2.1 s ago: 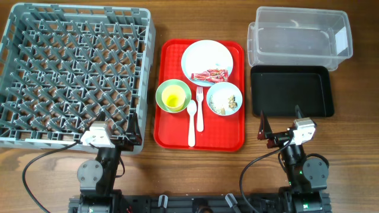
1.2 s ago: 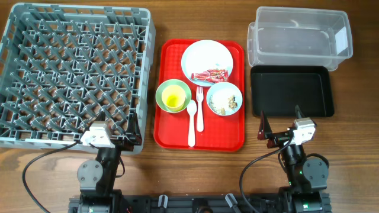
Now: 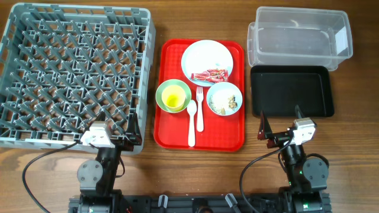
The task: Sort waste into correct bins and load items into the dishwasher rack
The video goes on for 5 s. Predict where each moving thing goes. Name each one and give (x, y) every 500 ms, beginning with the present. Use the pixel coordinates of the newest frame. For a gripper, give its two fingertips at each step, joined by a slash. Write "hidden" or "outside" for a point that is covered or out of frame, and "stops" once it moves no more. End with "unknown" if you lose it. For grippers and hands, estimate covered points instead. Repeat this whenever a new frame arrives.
crumpled white napkin: (207, 60) (207, 60) (207, 60) (207, 60) (207, 60) (207, 60) (207, 60) hidden hidden (255, 26) hidden
robot's left gripper: (105, 112)/(134, 113) (105, 113)/(134, 113) (105, 116)/(134, 114) (101, 109)/(132, 102) (102, 100)/(133, 93) stops
robot's right gripper: (263, 111)/(295, 106) (263, 111)/(294, 106) (262, 105)/(293, 102) (255, 92)/(285, 87) (231, 65)/(257, 52) (200, 61)/(223, 49) (199, 63)/(216, 58) (200, 65)/(214, 62) (211, 55)/(212, 55) (272, 18)/(273, 18) (240, 36)/(261, 31)

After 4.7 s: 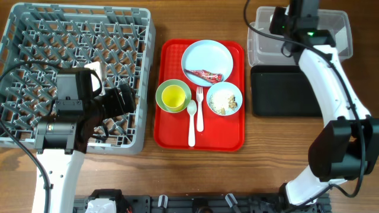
crumpled white napkin: (275, 19) hidden hidden (267, 54) (267, 54) (267, 54) (267, 54) hidden (267, 54) stops
red snack wrapper: (205, 76) (205, 76) (205, 76) (205, 76) (205, 75) (205, 74) (205, 74) hidden (292, 13) (285, 45) (283, 45)
robot's right gripper: (277, 15)/(296, 17) (223, 53)/(242, 42) (205, 77)/(218, 62) (202, 80)/(213, 65) (201, 79)/(211, 66) (201, 80)/(211, 67) (206, 75)/(206, 75) (240, 30)/(240, 29) (286, 14)/(299, 17) (286, 24)/(291, 25) (285, 42)/(288, 43)

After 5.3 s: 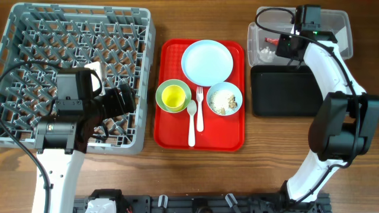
red snack wrapper: (282, 45) (282, 47) (282, 48) (284, 48) (285, 47) (285, 47) (285, 47) (284, 47) (284, 50) (287, 54) (287, 55)
clear plastic bin: (300, 37) (300, 39) (300, 39) (299, 39) (298, 39) (298, 39) (299, 39) (299, 40) (300, 44) (301, 47) (302, 48)
black tray bin: (292, 91) (292, 92) (292, 92) (292, 92) (292, 92) (292, 92) (292, 92) (292, 93) (291, 97) (290, 100) (289, 101)
robot's right gripper: (287, 50)/(288, 50) (289, 53)/(291, 53) (290, 50)/(295, 52) (301, 35)/(309, 37) (307, 21)/(322, 23) (296, 40)/(308, 42) (292, 48)/(304, 50) (291, 55)/(303, 57) (292, 61)/(304, 62) (305, 66)/(317, 68) (310, 70)/(322, 72)

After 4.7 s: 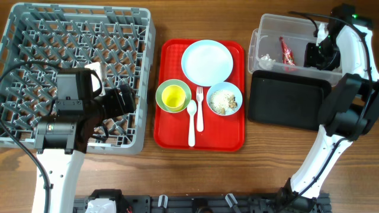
crumpled white napkin: (266, 62) (266, 62) (266, 62) (266, 62) (266, 65) (267, 69) (268, 70) hidden (268, 70) stops
black tray bin: (290, 100) (289, 102) (289, 102) (289, 102) (289, 104) (290, 106) stops
robot's right gripper: (305, 67)/(317, 69) (309, 68)/(323, 70) (282, 34)/(291, 36) (263, 49)/(271, 49) (265, 63)/(271, 63) (270, 69)/(275, 69) (269, 43)/(287, 43) (246, 80)/(263, 78) (211, 96)/(228, 93) (205, 103)/(218, 100) (202, 112)/(208, 110)

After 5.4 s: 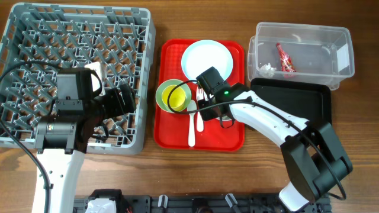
small light blue bowl: (224, 104) (235, 99) (249, 95) (266, 92) (274, 88) (282, 84) (290, 80) (287, 77) (273, 81) (254, 88) (235, 94)
rice and food scraps: hidden hidden (250, 99) (269, 101) (277, 102) (283, 103) stops
robot's right gripper: (209, 110)/(209, 110) (213, 108)/(213, 108) (238, 90)/(238, 90) (256, 89)/(256, 89) (264, 81)/(264, 81) (290, 73)/(290, 74) (301, 67)/(301, 67) (302, 65)/(302, 65) (269, 67)/(269, 67) (220, 91)/(221, 90) (214, 104)/(218, 102)

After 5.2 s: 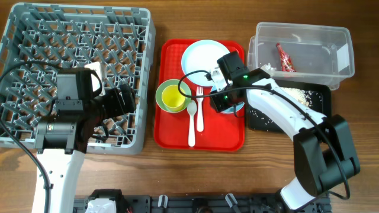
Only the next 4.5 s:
yellow cup: (174, 97) (174, 97) (174, 98) (177, 100) (205, 68) (209, 64) (206, 68) (204, 70) (185, 64) (163, 61)
robot's left gripper: (103, 101)/(133, 93) (103, 101)/(133, 93) (103, 101)/(133, 93) (103, 101)/(133, 93) (114, 94)/(143, 88) (165, 68)/(176, 68) (206, 73)/(211, 82) (210, 75)/(212, 80) (200, 69)/(205, 72) (142, 73)/(152, 69)
robot's right gripper: (211, 106)/(220, 102) (194, 80)/(206, 76) (182, 100)/(190, 98) (186, 99)/(186, 99) (215, 68)/(215, 68) (215, 67)/(216, 67) (213, 68)/(213, 68) (210, 70)/(210, 70) (212, 72)/(216, 71) (240, 80)/(250, 81)

